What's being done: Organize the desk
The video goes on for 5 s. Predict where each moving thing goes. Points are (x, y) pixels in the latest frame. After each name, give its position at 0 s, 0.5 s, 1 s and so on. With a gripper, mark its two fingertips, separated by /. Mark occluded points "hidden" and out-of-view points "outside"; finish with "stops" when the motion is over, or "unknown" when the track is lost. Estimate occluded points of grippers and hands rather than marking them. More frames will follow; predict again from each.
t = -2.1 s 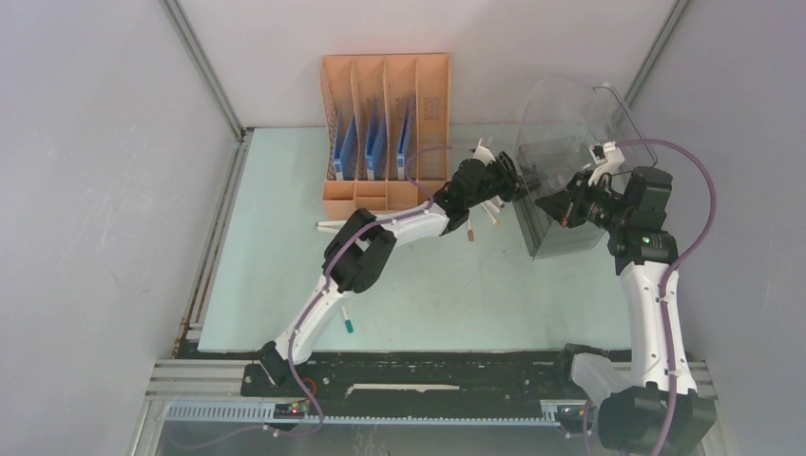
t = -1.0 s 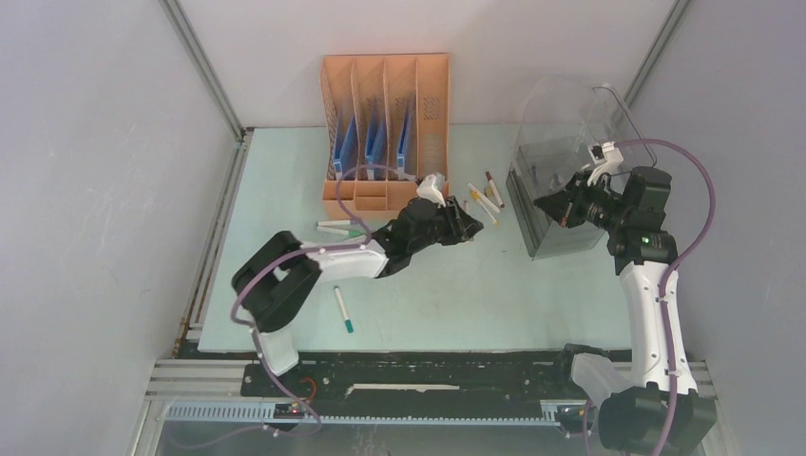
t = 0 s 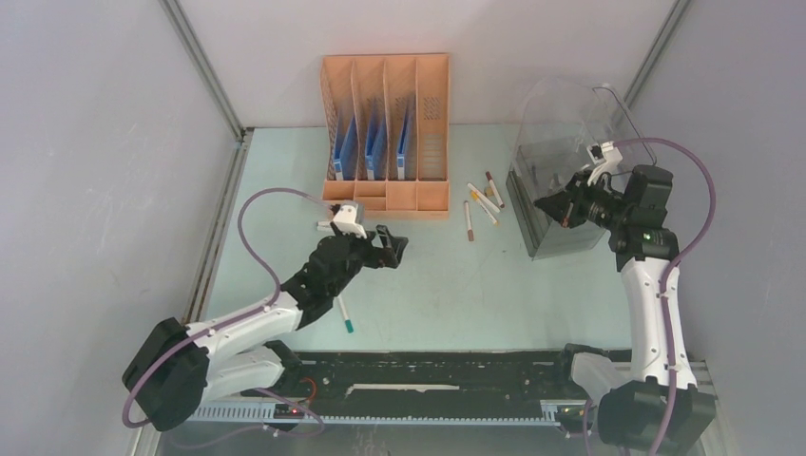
robot's left gripper: (375, 233)/(405, 238) (393, 221)/(423, 231) (387, 228)/(415, 238) (392, 238)/(417, 248) (418, 248)/(441, 256) (428, 248)/(450, 257) (446, 237)/(466, 244) (506, 222)/(517, 217) (497, 207)/(510, 201) (490, 197)/(500, 194) (484, 191)/(495, 188)
robot's right gripper: (535, 201)/(535, 201) (540, 204)/(540, 204) (543, 207)/(543, 207) (555, 234)/(574, 226) (560, 241)/(560, 241) (550, 233)/(551, 232) (546, 227)/(547, 227) (542, 236)/(544, 234) (537, 239)/(540, 237) stops

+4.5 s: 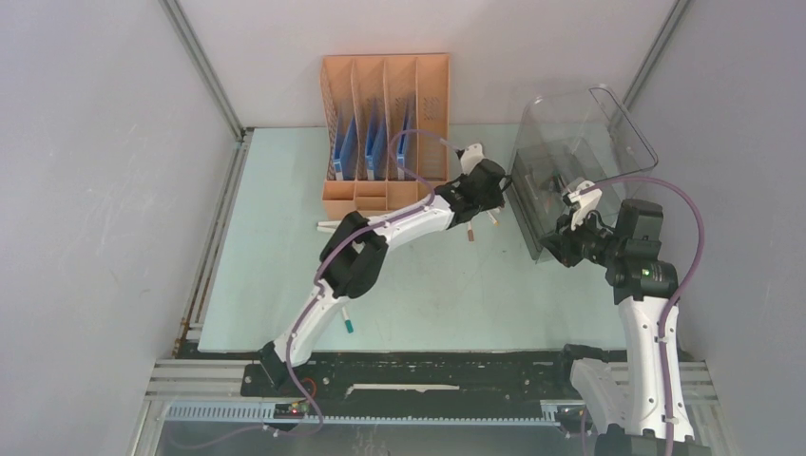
robot's left gripper: (490, 196)/(500, 194) (485, 191)/(495, 188) (476, 207)/(487, 208) (385, 228)/(415, 237) (329, 250)/(366, 253) stops
robot's right gripper: (539, 238)/(541, 237) (538, 238)/(539, 238) (532, 243)/(533, 242) (491, 227)/(494, 224) (474, 193)/(477, 191) (485, 186)/(488, 185) (489, 190)/(494, 188) (488, 193)/(495, 189) (486, 195)/(495, 189) (492, 194)/(492, 194) (493, 203)/(495, 201)

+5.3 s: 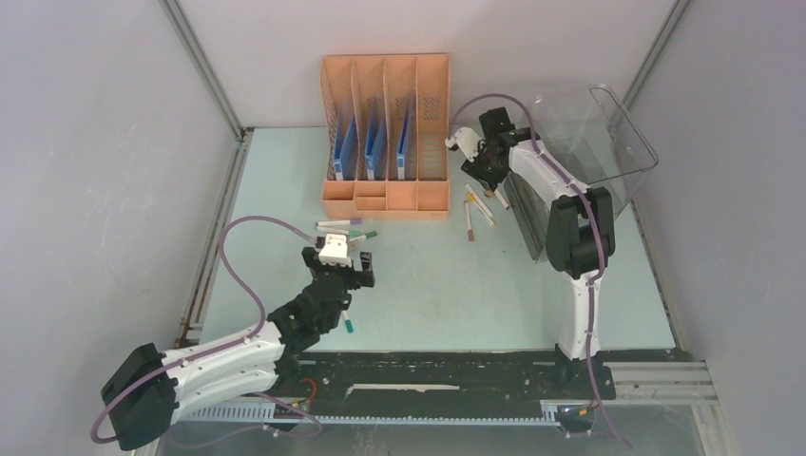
red-capped white marker: (499, 194) (499, 194) (499, 194) (499, 197) (501, 212) (497, 218) stops
robot's right gripper: (486, 188)/(494, 176) (487, 200)/(486, 189) (490, 201)/(486, 189) (490, 194)/(489, 192) (493, 213)/(493, 213) (472, 232)/(472, 232) (506, 206)/(502, 189) (501, 198)/(494, 183) (504, 206)/(497, 194) stops

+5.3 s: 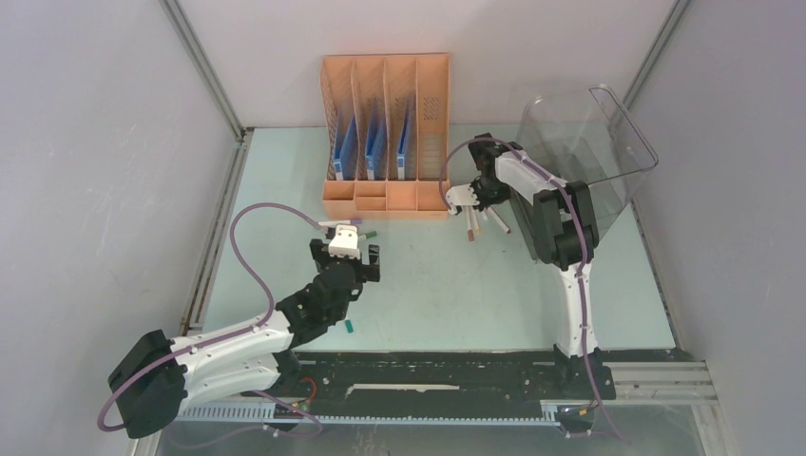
robot's left gripper: (337, 245)/(373, 248) (337, 245)/(373, 248) (337, 245)/(373, 248) (337, 245)/(373, 248) (337, 245)/(373, 248) (337, 245)/(373, 248) (336, 244)/(373, 247) (316, 254)/(350, 250) (333, 258)/(360, 257) (373, 251)/(397, 253) (459, 217)/(474, 215)
robot's right gripper: (501, 202)/(501, 202) (501, 214)/(501, 214) (500, 214)/(499, 211) (505, 213)/(501, 199) (507, 211)/(505, 205) (504, 212)/(504, 212) (469, 231)/(469, 231) (424, 278)/(424, 272) (427, 274)/(428, 257) (476, 244)/(480, 221) (492, 255)/(500, 219)

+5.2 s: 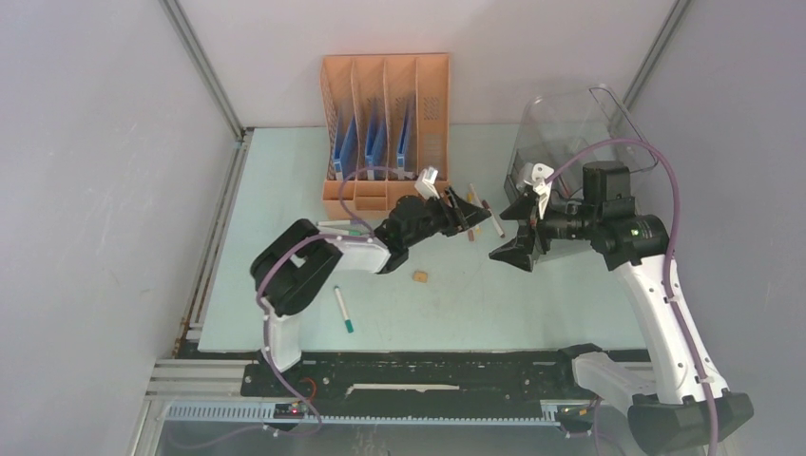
smoky plastic drawer: (544, 209) (544, 209) (546, 206) (540, 205) (531, 207) (519, 209) stops
robot's left gripper: (479, 217)/(490, 213) (518, 208)/(524, 204) (526, 203)/(531, 199) (532, 198)/(533, 198) (522, 201)/(522, 201) (501, 211)/(504, 209) (474, 216)/(487, 214) (407, 228)/(432, 234) (339, 227)/(375, 230) (319, 239)/(355, 238) (317, 240)/(352, 238)
robot's right gripper: (491, 252)/(500, 217) (491, 250)/(501, 215) (490, 250)/(501, 215) (489, 251)/(500, 216) (489, 252)/(500, 216) (489, 253)/(499, 217) (489, 255)/(498, 220) (480, 270)/(483, 234) (450, 297)/(447, 262) (423, 290)/(430, 260) (417, 288)/(426, 267)

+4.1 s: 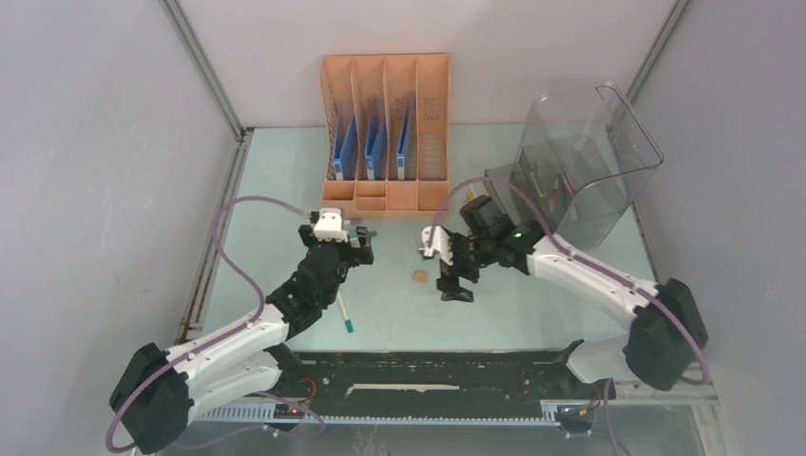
robot's left gripper: (331, 231)/(367, 232) (318, 240)/(353, 239) stops
robot's right gripper: (442, 297)/(441, 263) (418, 290)/(426, 260) (418, 288)/(426, 268) (418, 286)/(424, 273) (419, 281)/(421, 277) (423, 272)/(425, 267) (453, 230)/(457, 226) (497, 204)/(501, 200) (508, 202)/(521, 192) (503, 204)/(517, 192) (498, 208)/(512, 195)

